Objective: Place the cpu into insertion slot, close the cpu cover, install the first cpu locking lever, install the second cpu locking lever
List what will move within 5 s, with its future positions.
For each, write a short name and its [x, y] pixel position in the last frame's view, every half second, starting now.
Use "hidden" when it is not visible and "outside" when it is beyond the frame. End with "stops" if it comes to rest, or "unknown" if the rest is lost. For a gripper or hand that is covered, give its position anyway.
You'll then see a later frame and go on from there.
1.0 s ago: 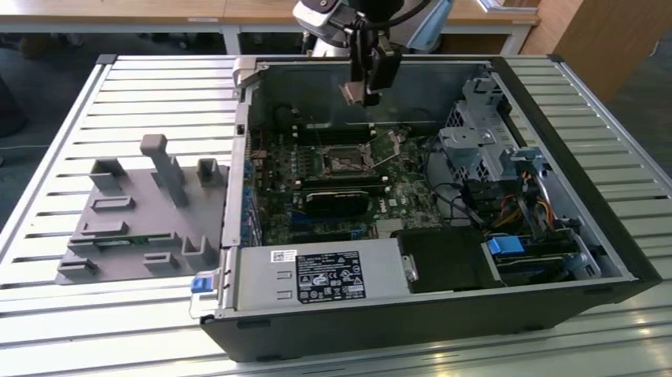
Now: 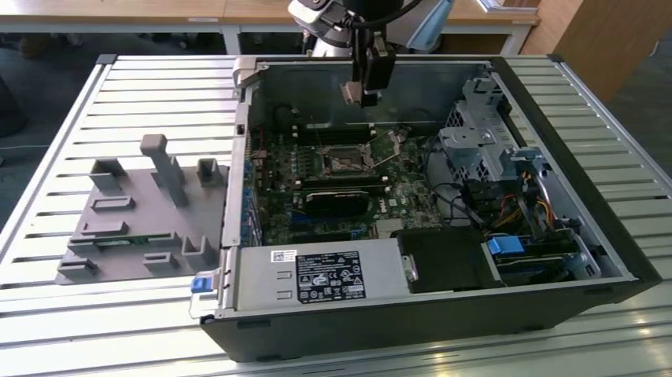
silver cpu: [355, 94] [354, 96] [353, 97] [353, 98] [353, 100] [353, 101] [353, 102] [353, 103] stops

